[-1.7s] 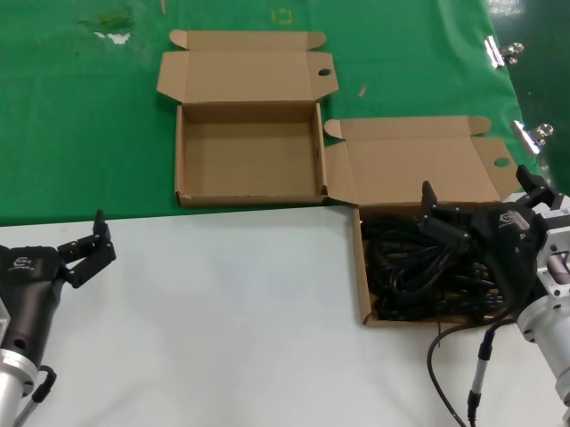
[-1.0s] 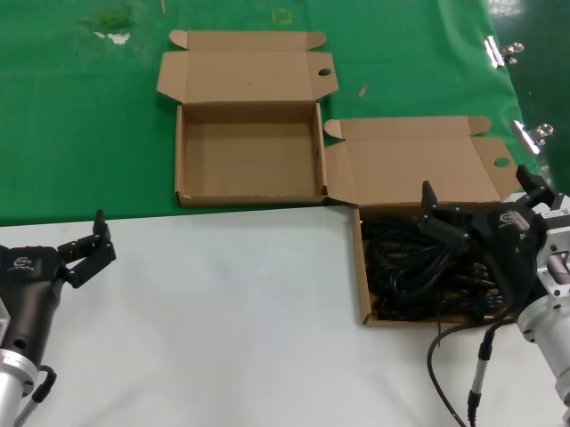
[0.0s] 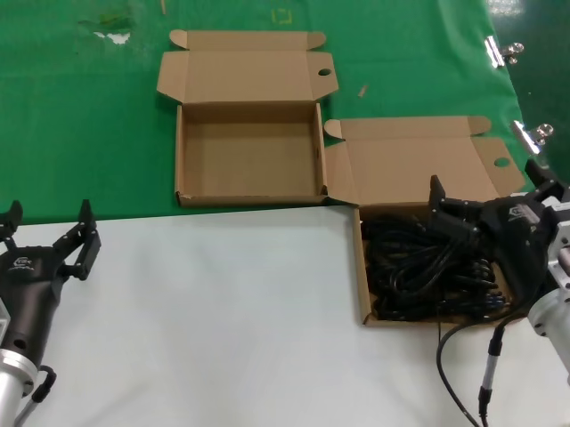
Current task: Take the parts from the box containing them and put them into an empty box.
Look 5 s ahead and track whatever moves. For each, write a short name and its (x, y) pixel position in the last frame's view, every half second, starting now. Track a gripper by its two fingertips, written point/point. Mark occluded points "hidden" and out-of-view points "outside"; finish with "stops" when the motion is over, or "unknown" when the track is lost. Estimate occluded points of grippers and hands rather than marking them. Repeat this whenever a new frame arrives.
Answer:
bundled black power cable: (433, 260) (433, 260) (433, 260) (433, 260) (433, 260) (433, 260) (433, 260) (433, 260) (433, 260) (433, 262) (422, 235)
robot's left gripper: (15, 204)/(85, 204) (35, 199)/(68, 199) (47, 198)/(57, 198) stops
robot's right gripper: (435, 179)/(527, 163) (413, 173)/(499, 122) (398, 225)/(443, 132) (434, 309)/(414, 208) (476, 340)/(430, 255) (482, 302)/(436, 229) (472, 282)/(430, 214) (461, 268)/(430, 215) (454, 264)/(439, 239) (452, 265)/(445, 255) (441, 232)/(437, 224)

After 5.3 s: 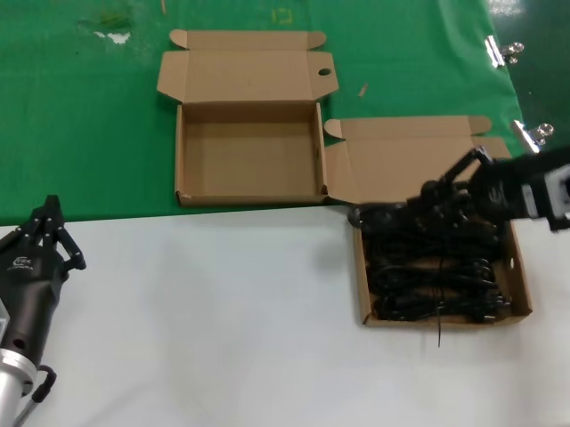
bundled black power cable: (404, 212) (348, 165) (293, 141) (262, 134) (254, 140) (248, 151) (242, 158) stops
robot's right gripper: (419, 213)/(416, 203) (361, 171)/(360, 161) (304, 147)/(303, 137) (270, 139)/(268, 130) (261, 145)/(260, 136) (249, 146)/(247, 133) (250, 155)/(248, 127) (259, 142)/(264, 83) (335, 146)/(357, 67) (392, 160)/(445, 82) (422, 192)/(495, 126)

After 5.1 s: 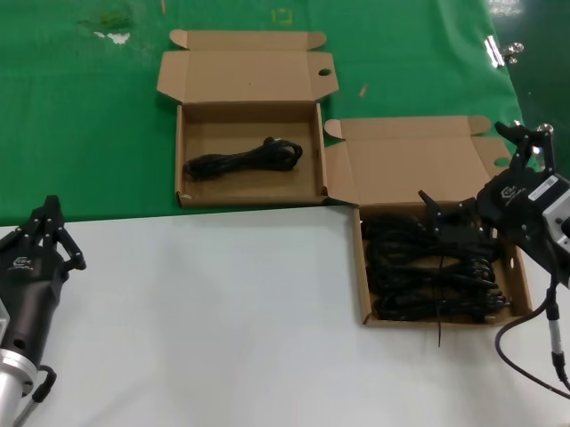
robot's left gripper: (49, 198)/(56, 198) (45, 198)/(59, 198) (30, 200)/(72, 200) (7, 207)/(91, 207) outside/(97, 211) stops
robot's right gripper: (423, 194)/(496, 128) (420, 190)/(497, 130) (417, 186)/(500, 135) (418, 183)/(505, 144) (423, 183)/(513, 155) (431, 187)/(522, 170) stops

